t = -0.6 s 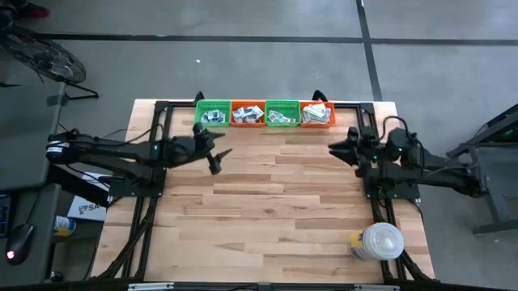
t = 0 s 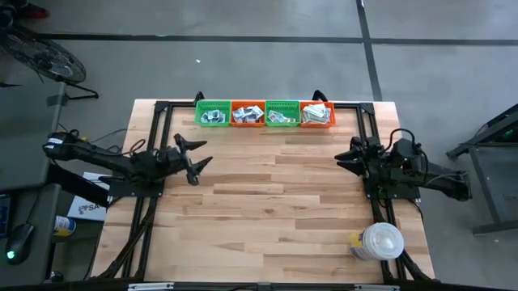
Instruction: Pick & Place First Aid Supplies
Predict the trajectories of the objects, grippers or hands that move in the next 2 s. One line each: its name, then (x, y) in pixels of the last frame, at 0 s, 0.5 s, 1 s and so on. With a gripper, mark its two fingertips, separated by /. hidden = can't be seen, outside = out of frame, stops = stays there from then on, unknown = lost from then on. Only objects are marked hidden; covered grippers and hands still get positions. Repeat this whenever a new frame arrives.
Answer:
robot's left gripper: (209, 144)/(214, 158) (196, 141)/(202, 155) (194, 139)/(200, 154) (198, 145)/(204, 160) (199, 146)/(204, 161)
robot's right gripper: (336, 163)/(334, 158) (335, 161)/(333, 156) (329, 163)/(327, 158) (327, 159)/(326, 154) (327, 156)/(326, 151)

